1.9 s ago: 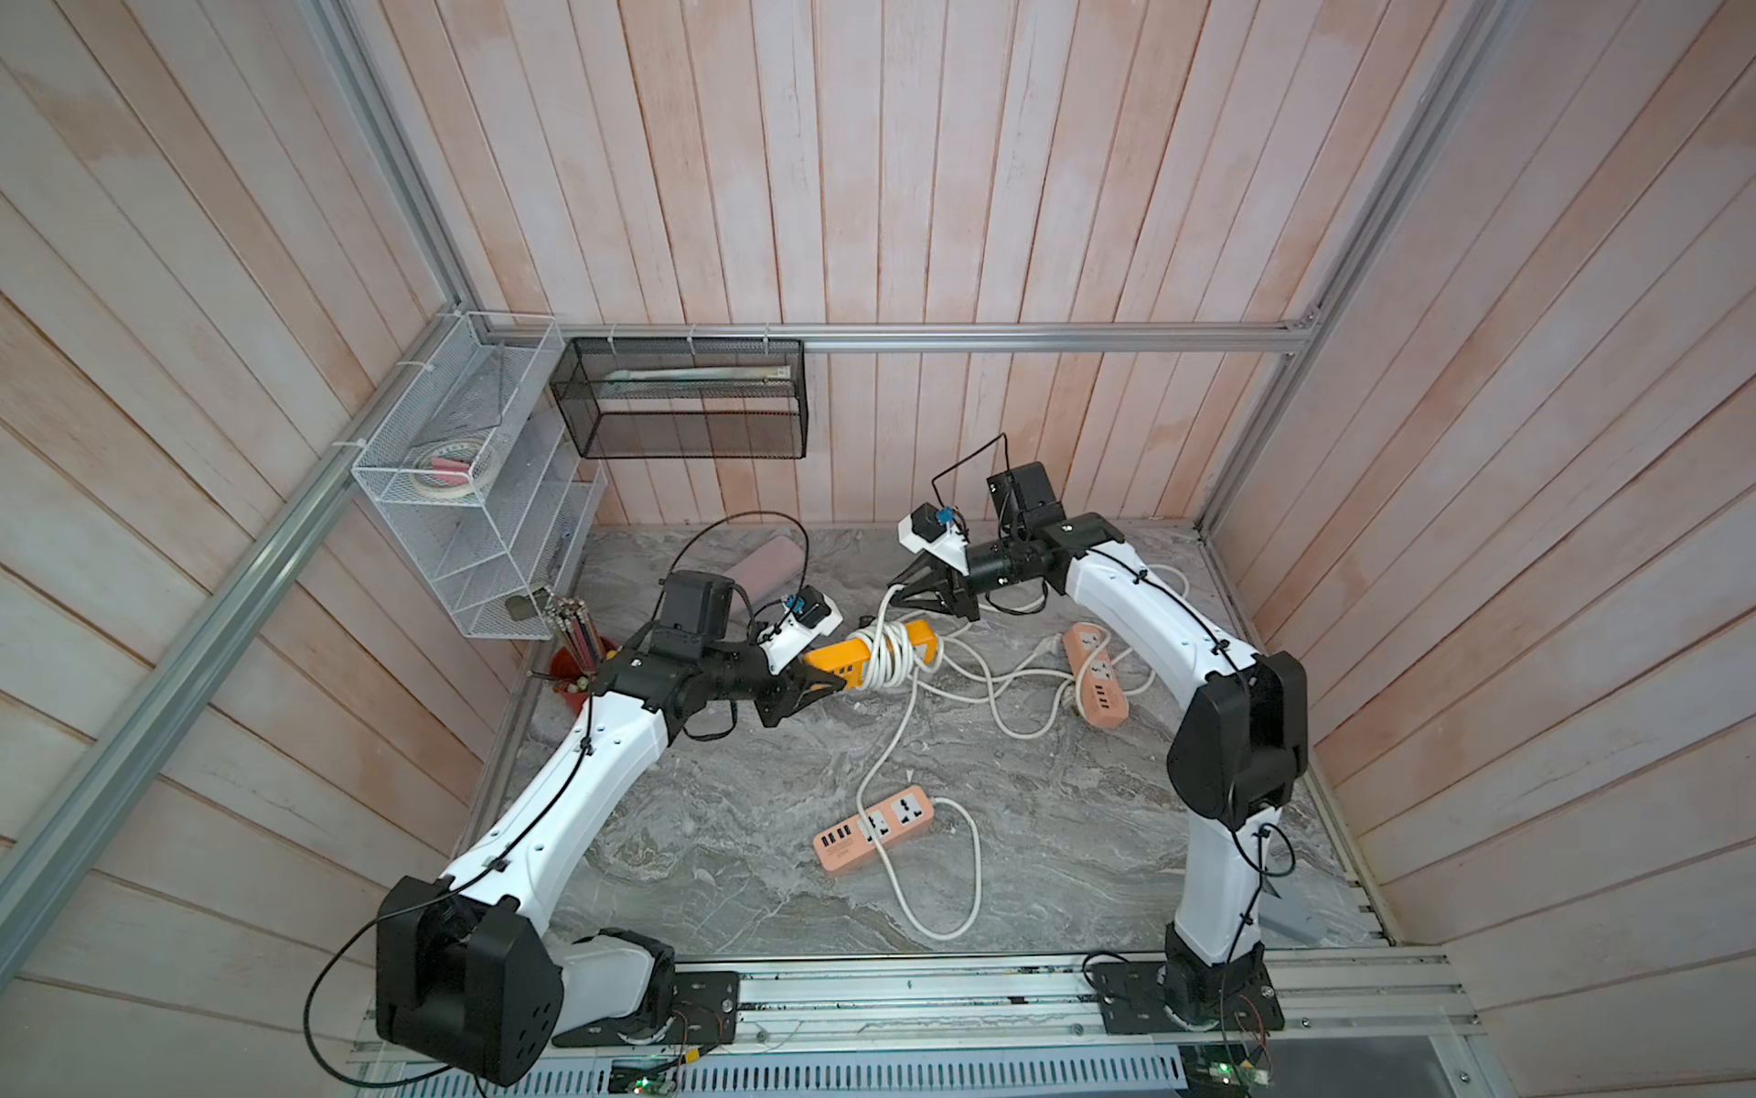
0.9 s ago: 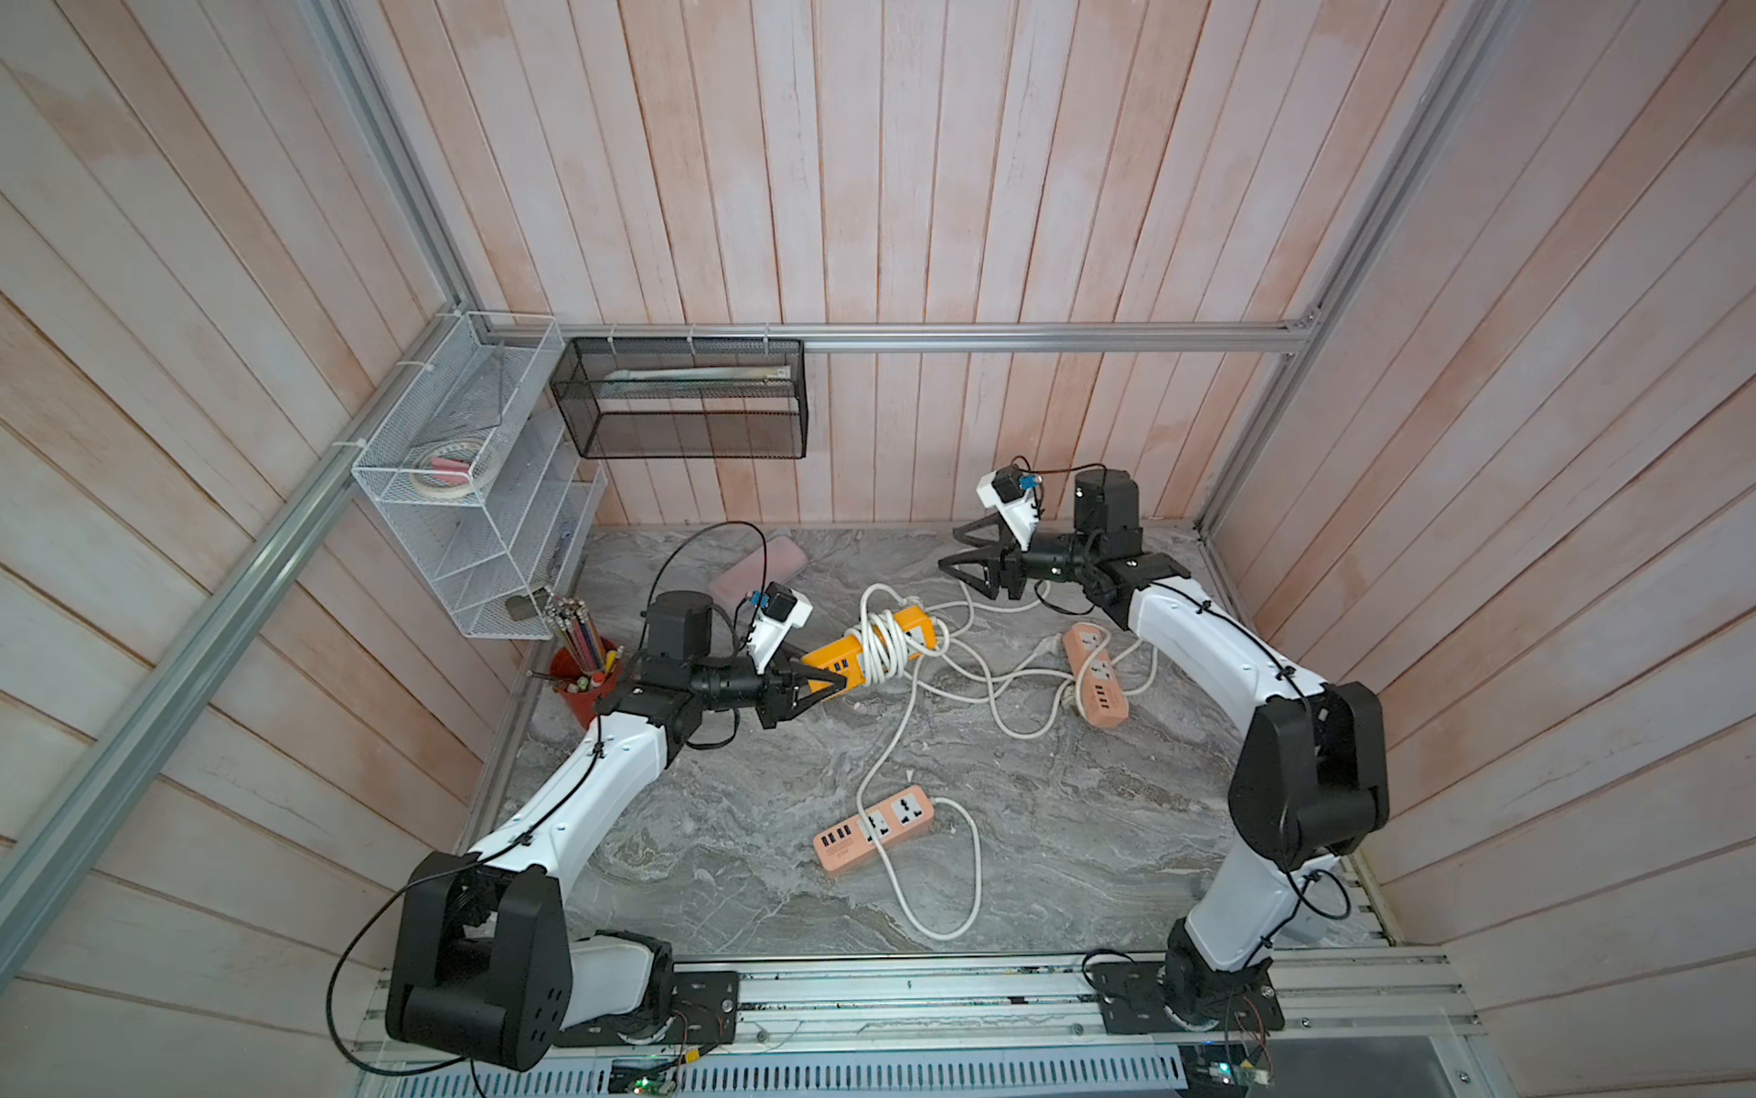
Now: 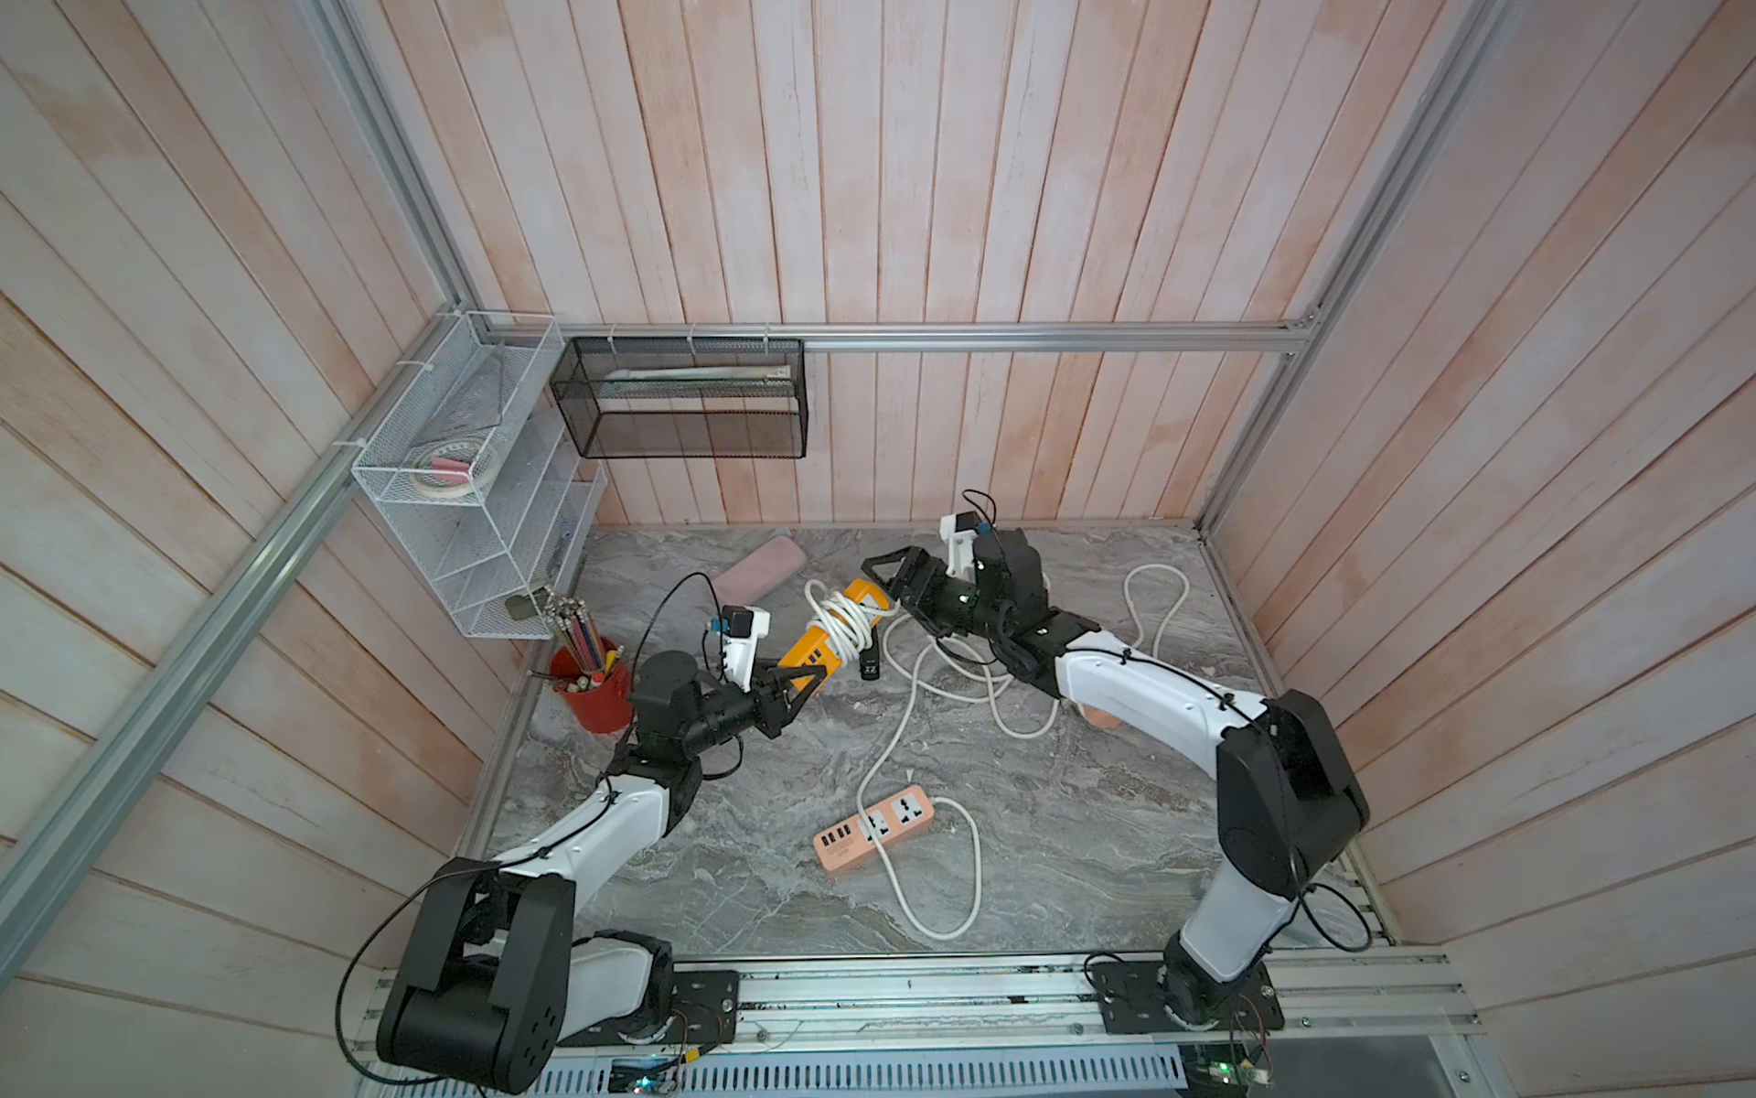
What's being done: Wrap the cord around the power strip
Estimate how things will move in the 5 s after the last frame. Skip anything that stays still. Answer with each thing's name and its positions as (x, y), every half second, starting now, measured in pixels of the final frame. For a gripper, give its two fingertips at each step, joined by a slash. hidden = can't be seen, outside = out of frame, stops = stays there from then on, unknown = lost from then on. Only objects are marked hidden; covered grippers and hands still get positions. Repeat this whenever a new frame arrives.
orange power strip with white cord: (831, 634) (830, 657) (829, 680) (790, 704) (735, 726) (700, 727) (692, 718) (691, 716) (691, 716) hidden hidden
robot's left gripper: (811, 663)/(824, 670) (806, 668)/(819, 674) (790, 675)/(816, 683) (726, 623)/(762, 628) (710, 607)/(748, 610) (716, 609)/(752, 611) (721, 609)/(756, 612) (740, 617)/(774, 621) (764, 652)/(795, 656) (814, 722)/(845, 733) (780, 727)/(816, 730)
robot's right gripper: (864, 565)/(895, 594) (846, 586)/(864, 606) (848, 612)/(869, 629) (796, 647)/(823, 659) (719, 666)/(747, 675) (712, 664)/(751, 679) (722, 631)/(763, 649) (806, 669)/(854, 677) (883, 709)/(932, 702) (908, 752)/(951, 738) (876, 862)/(909, 841)

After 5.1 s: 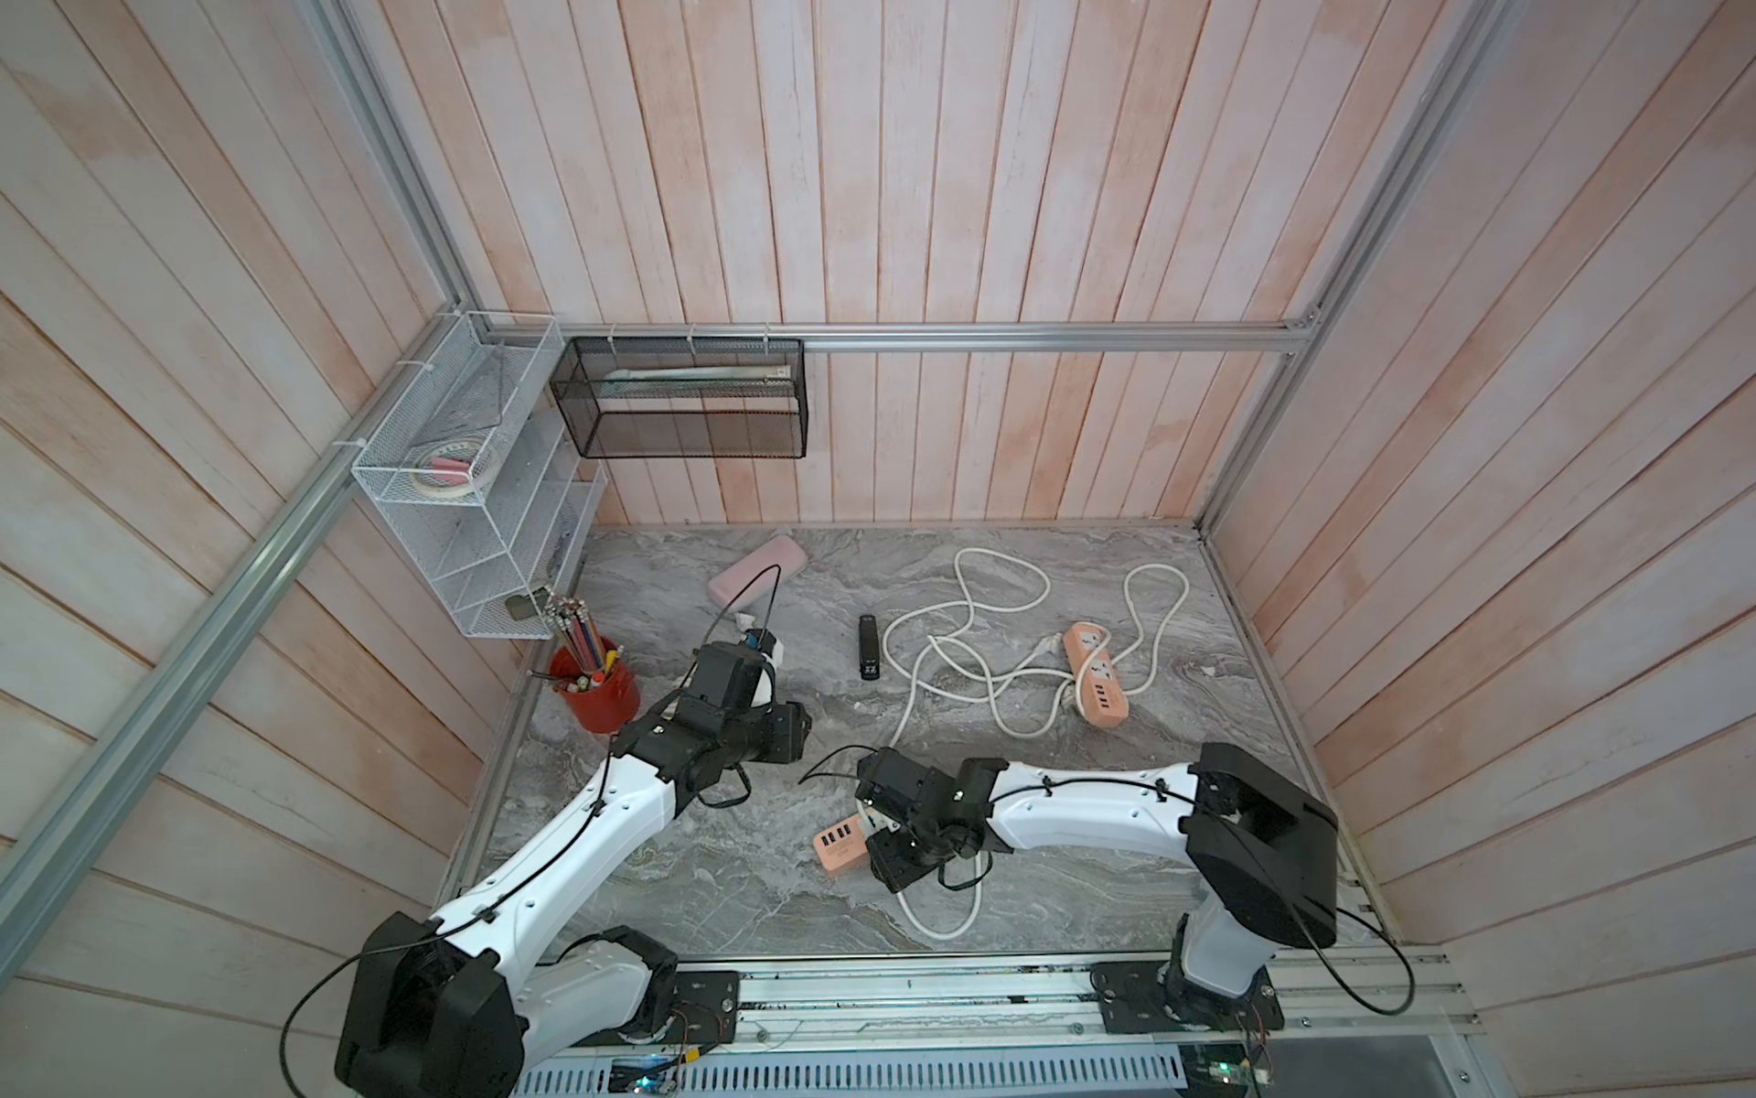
pink power strip: (875, 826) (888, 803) (900, 780) hidden (853, 593) (875, 606) (887, 613) (894, 607) (906, 597) stops
white power cord: (947, 725) (958, 690) (969, 656) (974, 637) (972, 624) (973, 634) (974, 643) (976, 640) stops
robot's left gripper: (771, 721)/(808, 724) (761, 704)/(798, 708) (858, 780)/(907, 801) (868, 791)/(916, 809) (836, 721)/(869, 737) (825, 638)/(858, 662) (845, 639)/(877, 662) (856, 645)/(887, 668) (862, 625)/(910, 657) (867, 605)/(903, 620) (900, 623)/(911, 630)
robot's right gripper: (877, 869)/(907, 851) (893, 798)/(897, 796) (1004, 688)/(1008, 689) (1009, 682)/(1013, 683) (1025, 666)/(1036, 672) (995, 574)/(1033, 591) (928, 577)/(949, 591) (929, 578)/(948, 593) (912, 566)/(919, 571) (937, 554)/(939, 550) (935, 550)/(931, 544)

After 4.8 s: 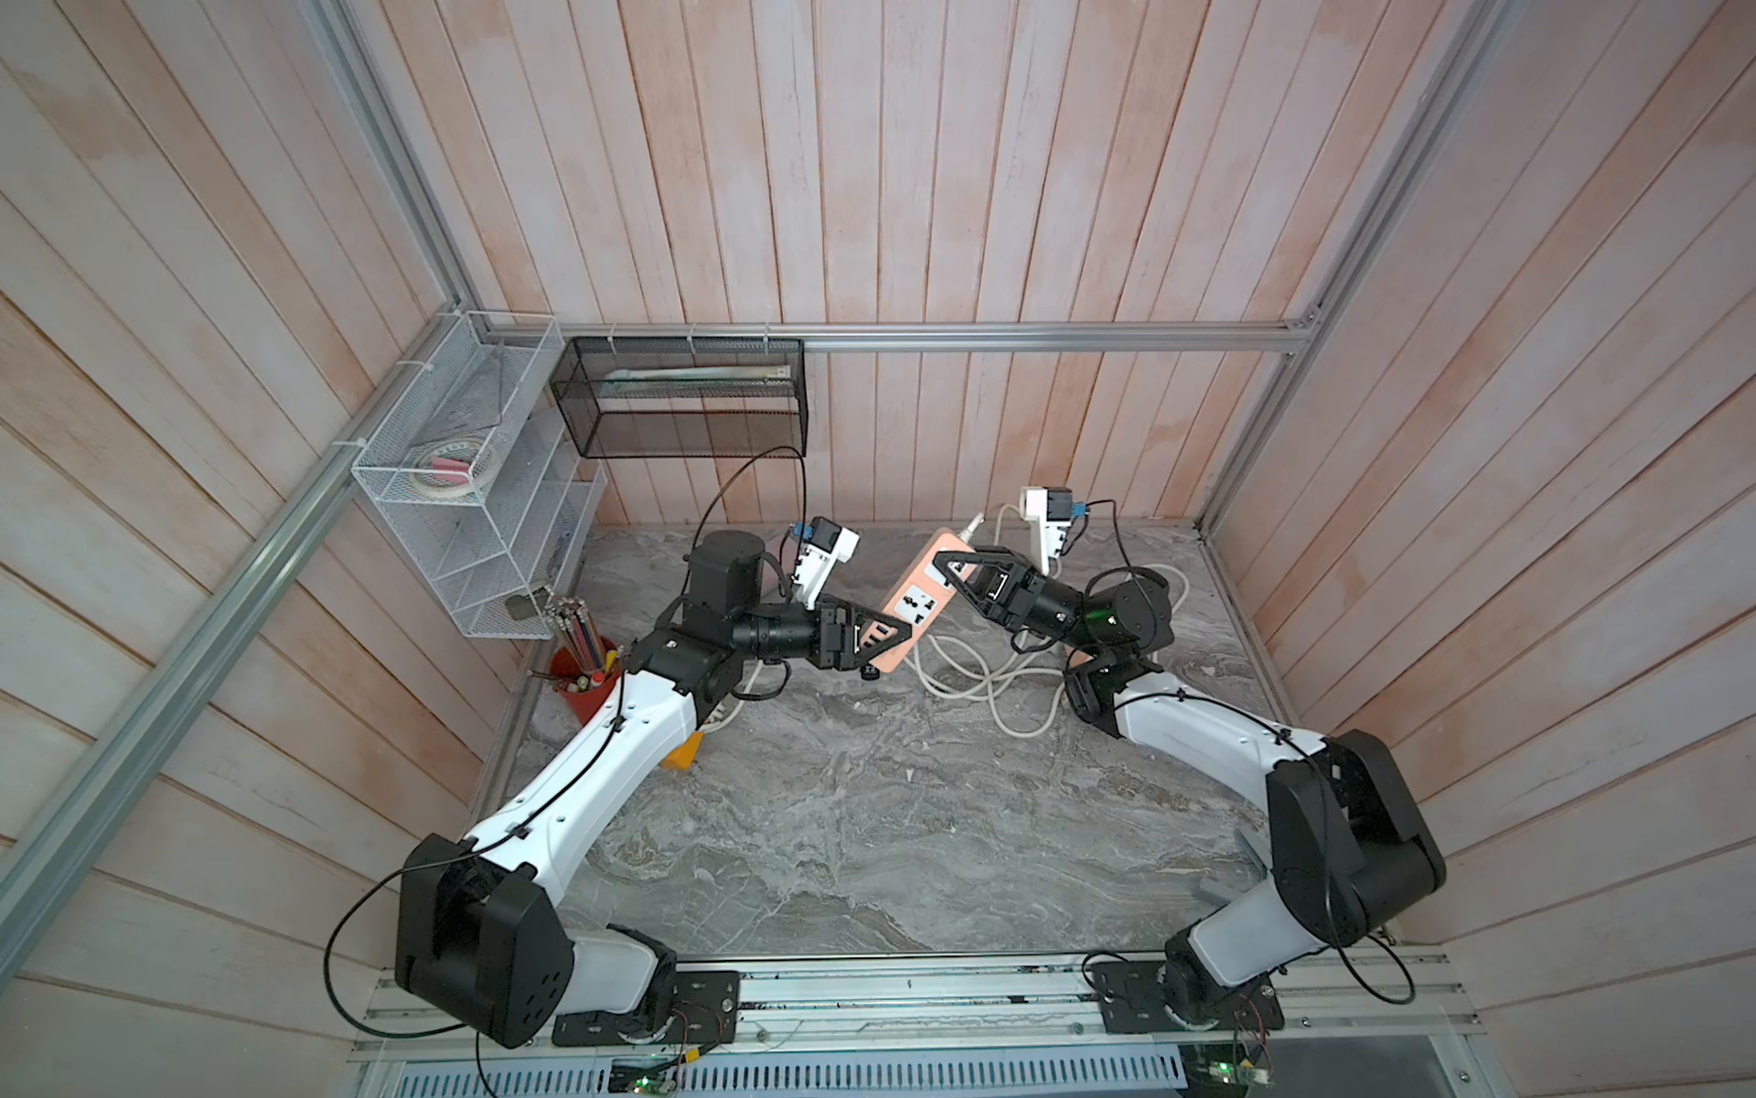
pink power strip: (914, 598) (919, 577) (916, 530) (918, 528) (895, 508) (868, 520) (893, 601) (922, 632) (935, 607) (914, 549) (871, 549)
white power cord: (985, 631) (983, 624) (977, 607) (975, 605) (970, 596) (969, 595) (979, 618) (983, 632) (984, 629) (974, 607) (960, 605)
robot's left gripper: (887, 622)/(910, 632) (907, 615)/(915, 621) (900, 564)/(910, 568) (907, 566)/(918, 569) (889, 539)/(901, 541) (817, 542)/(836, 553) (835, 612)/(846, 632) (886, 654)/(893, 678) (903, 620)/(914, 644) (877, 574)/(892, 595) (797, 540)/(816, 553)
robot's right gripper: (937, 556)/(934, 550) (942, 543)/(936, 534) (939, 615)/(972, 600) (880, 576)/(917, 558) (904, 599)/(907, 598) (936, 632)/(939, 629) (952, 598)/(955, 594) (963, 531)/(965, 528) (933, 575)/(950, 553) (930, 586)/(933, 584) (966, 613)/(970, 611)

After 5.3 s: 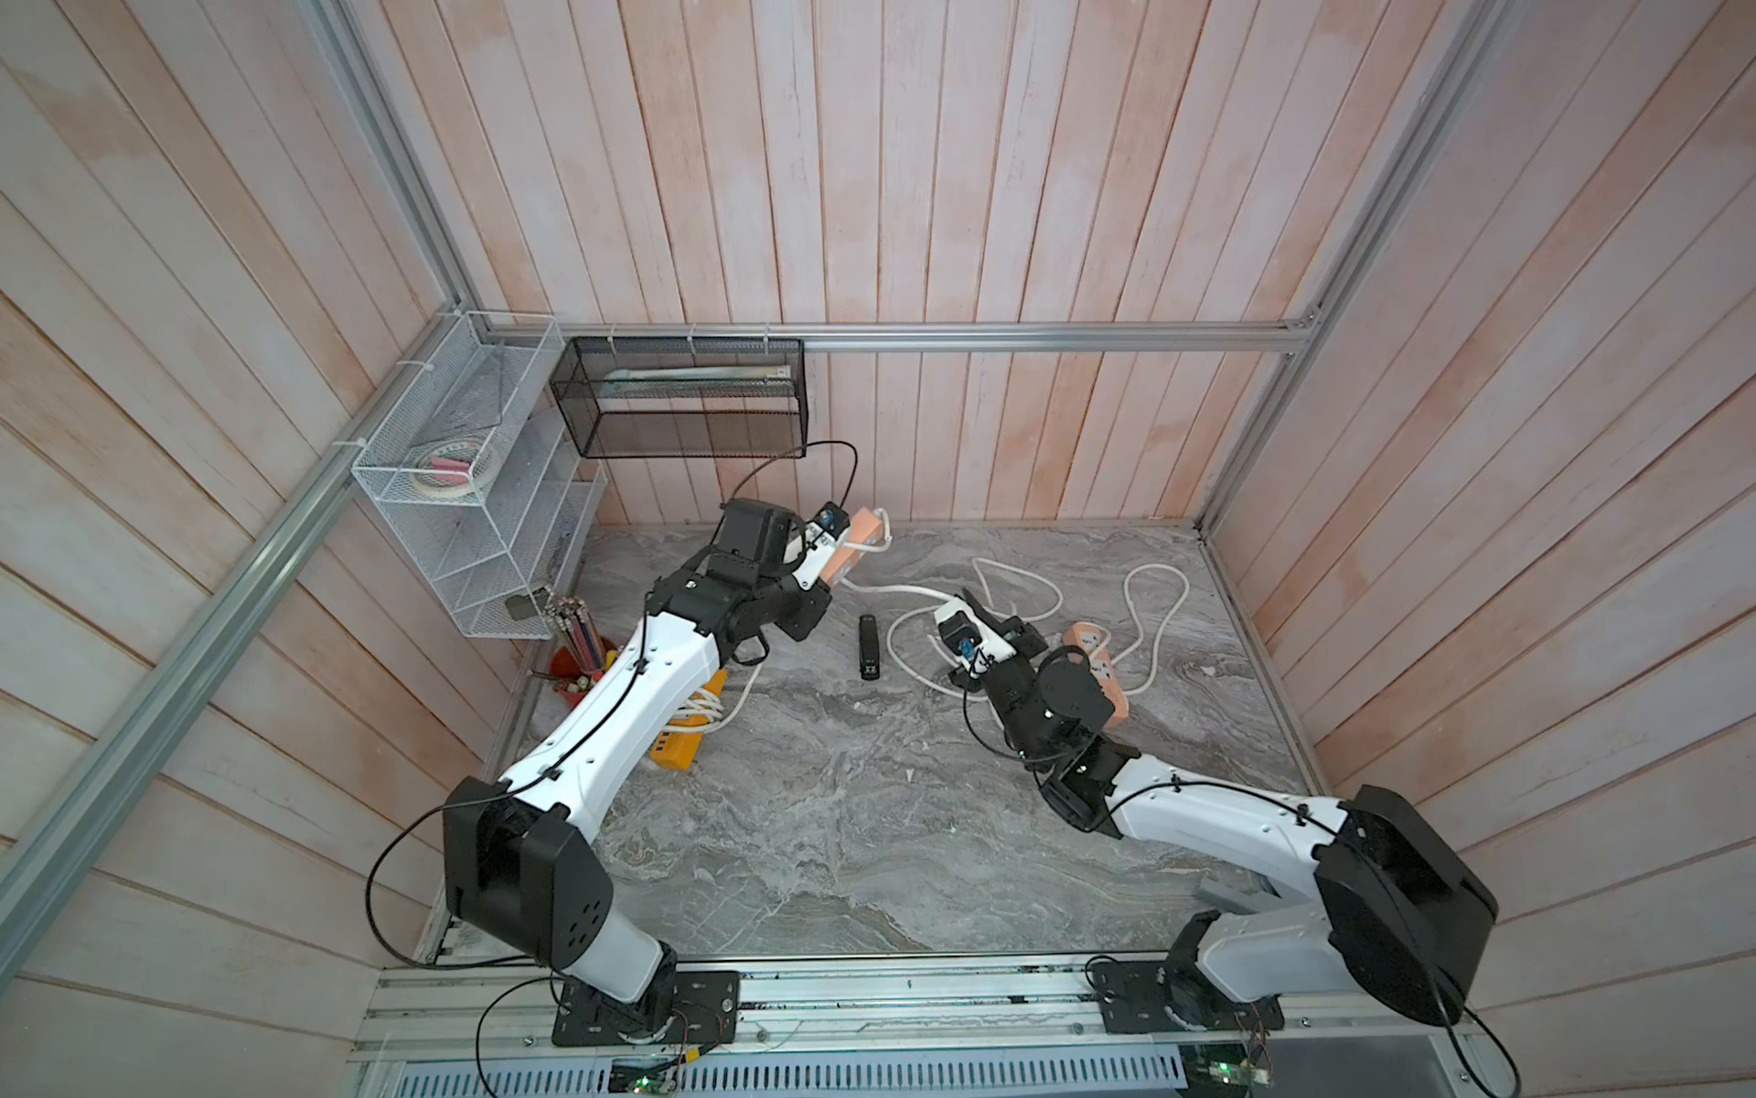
pink power strip: (845, 549) (914, 618) (941, 637) (943, 608) (898, 550) (840, 533) (913, 613) (957, 648) (950, 604) (893, 509) (861, 543)
white power cord: (952, 604) (979, 626) (990, 636) (984, 623) (951, 607) (922, 607) (956, 639) (986, 634) (977, 618) (930, 581) (923, 601)
robot's left gripper: (806, 580)/(823, 594) (876, 643)/(887, 662) (904, 660)/(912, 682) (918, 642)/(927, 664) (857, 551)/(873, 564) (804, 564)/(822, 575) (895, 638)/(904, 659) (927, 688)/(930, 713) (923, 628)/(930, 652) (857, 528)/(874, 542) (799, 566)/(816, 578)
robot's right gripper: (960, 593)/(964, 590) (958, 504)/(961, 501) (924, 549)/(931, 535) (925, 555)/(941, 544) (907, 619)/(909, 618) (935, 630)/(937, 628) (957, 521)/(960, 518) (947, 556)/(956, 537) (914, 560)/(920, 554) (928, 610)/(931, 607) (966, 593)/(969, 590)

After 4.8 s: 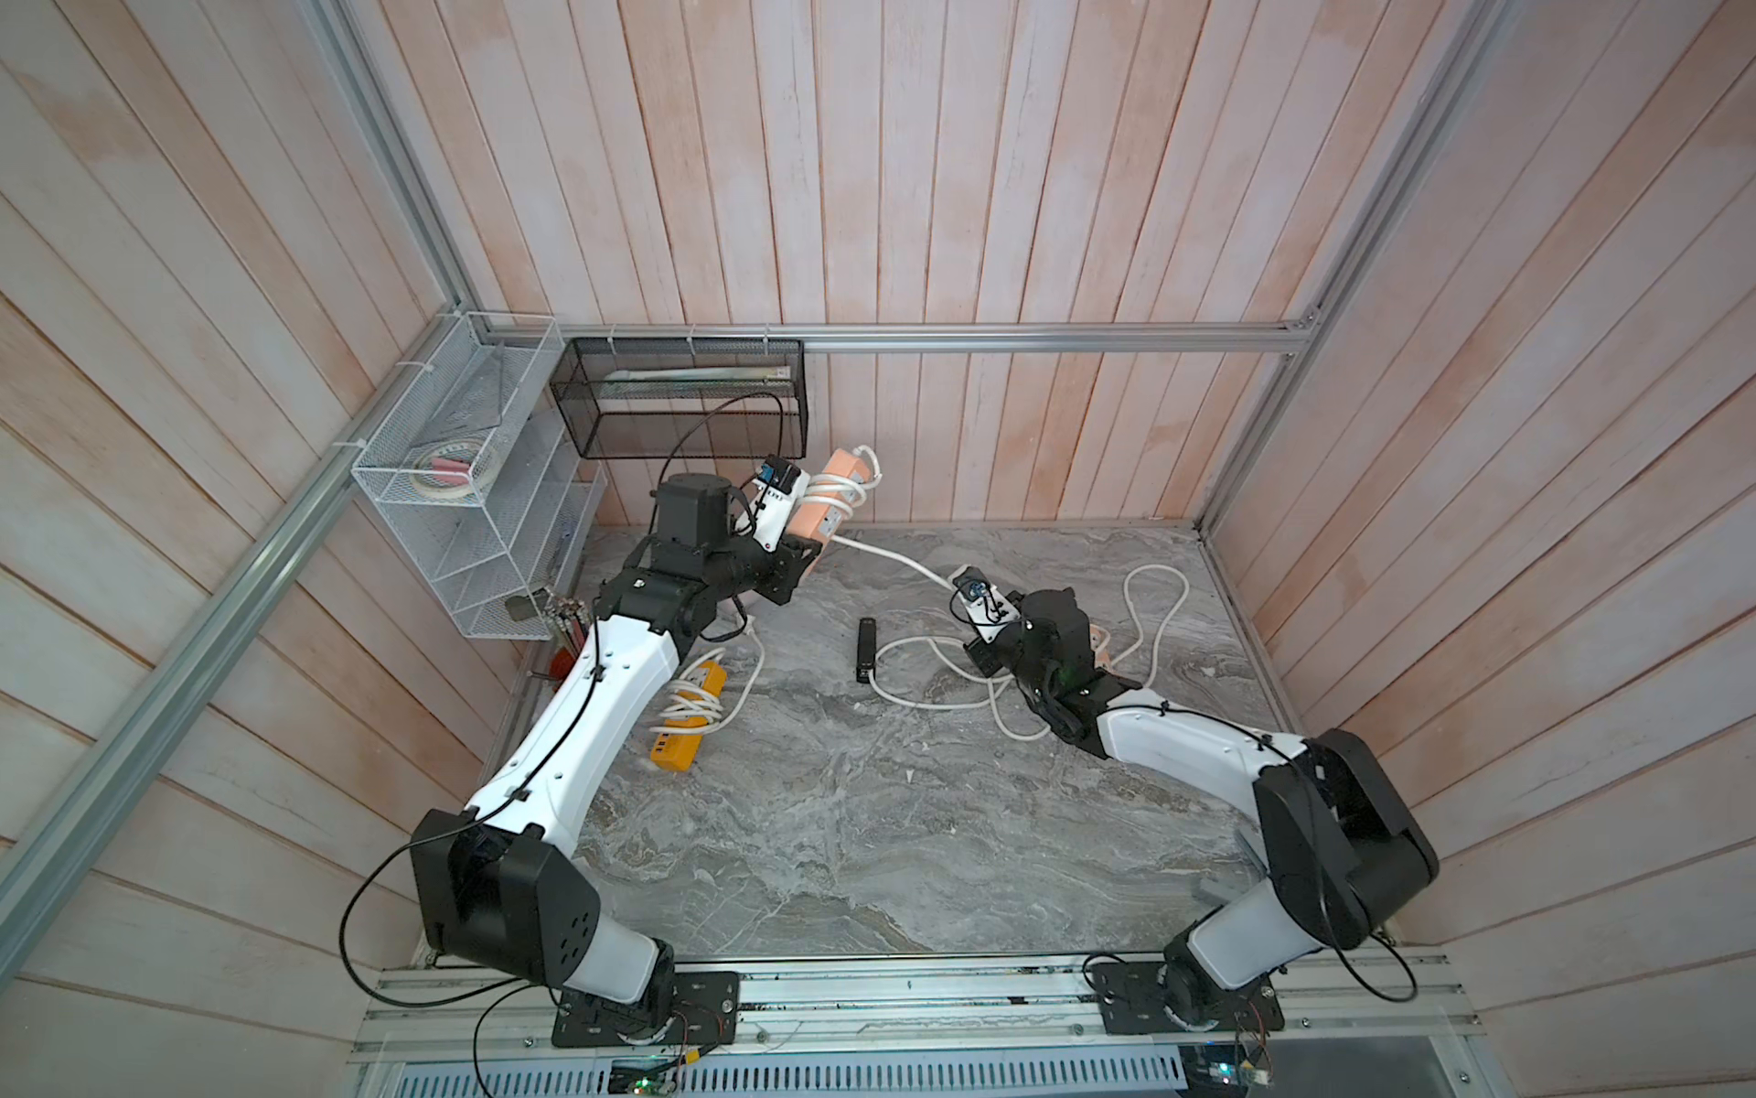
pink power strip: (826, 502) (914, 604) (945, 600) (977, 596) (967, 568) (963, 548) (956, 542) (821, 484) (743, 494) (829, 574) (952, 670)
white power cord: (905, 576) (949, 637) (959, 635) (969, 634) (950, 636) (939, 631) (934, 622) (882, 585) (881, 587) (922, 607) (996, 629)
robot's left gripper: (797, 536)/(815, 546) (872, 621)/(884, 639) (921, 652)/(928, 675) (941, 618)/(949, 642) (929, 588)/(941, 609) (929, 577)/(941, 598) (926, 572)/(939, 592) (804, 517)/(822, 529) (723, 536)/(744, 542) (791, 603)/(807, 615) (912, 683)/(918, 704)
robot's right gripper: (967, 603)/(969, 600) (955, 529)/(958, 525) (919, 544)/(921, 537) (916, 556)/(925, 540) (911, 586)/(936, 573) (824, 660)/(847, 643) (782, 655)/(795, 647) (884, 629)/(887, 627) (988, 630)/(991, 628) (1009, 578)/(1012, 576) (1008, 478)/(1012, 475)

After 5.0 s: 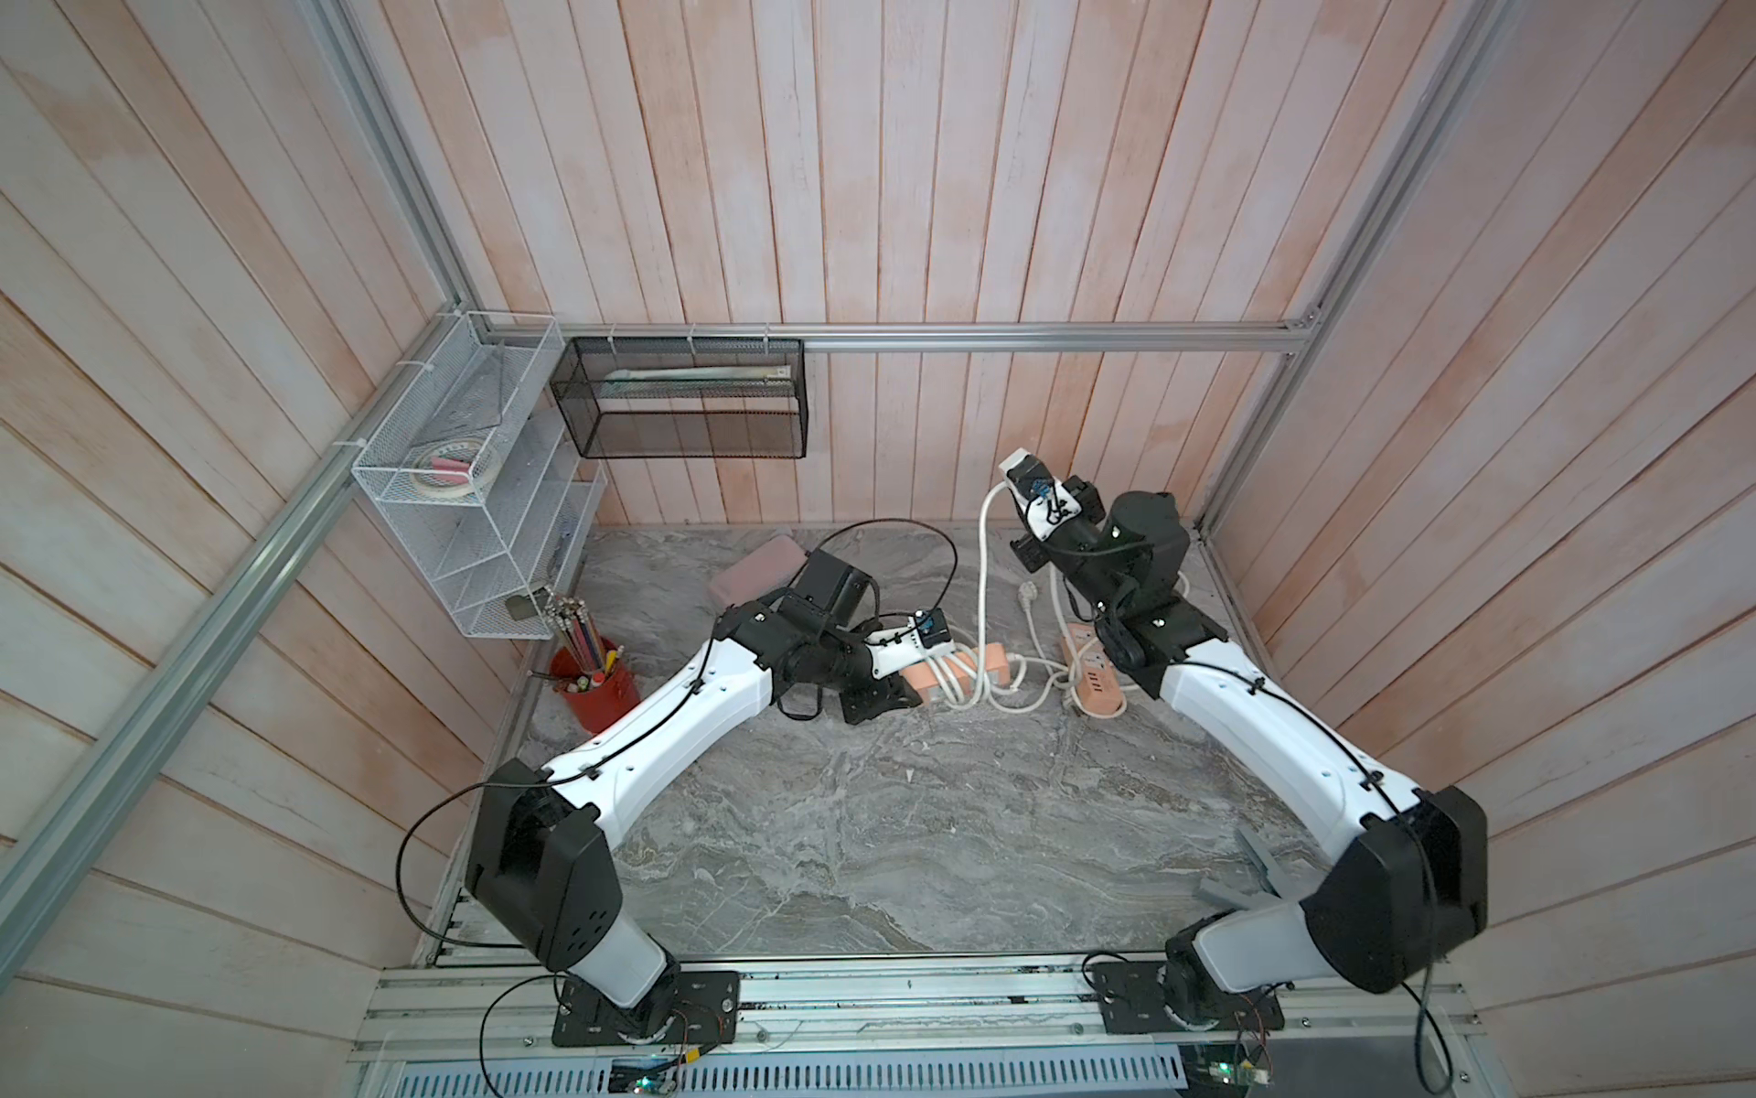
pink power strip: (952, 670) (908, 607) (864, 544) (839, 507) (893, 572) (947, 638) (947, 613) (933, 566) (927, 554) (934, 593) (940, 632)
white power cord: (996, 629) (956, 596) (916, 564) (892, 546) (934, 586) (976, 626) (973, 608) (958, 576) (952, 570) (960, 601) (967, 632)
robot's left gripper: (912, 683)/(918, 704) (922, 645)/(930, 666) (910, 578)/(923, 597) (795, 533)/(815, 540) (814, 592)/(830, 605) (912, 673)/(918, 695) (949, 662)/(954, 687) (920, 588)/(932, 610) (854, 544)/(872, 560) (758, 529)/(777, 539) (853, 611)/(864, 630)
robot's right gripper: (1008, 478)/(1012, 475) (943, 535)/(946, 532) (925, 634)/(938, 627) (909, 661)/(911, 659) (881, 608)/(884, 605) (929, 515)/(930, 511) (910, 582)/(920, 565) (923, 633)/(937, 621) (925, 632)/(928, 630) (902, 655)/(905, 651) (929, 556)/(931, 551)

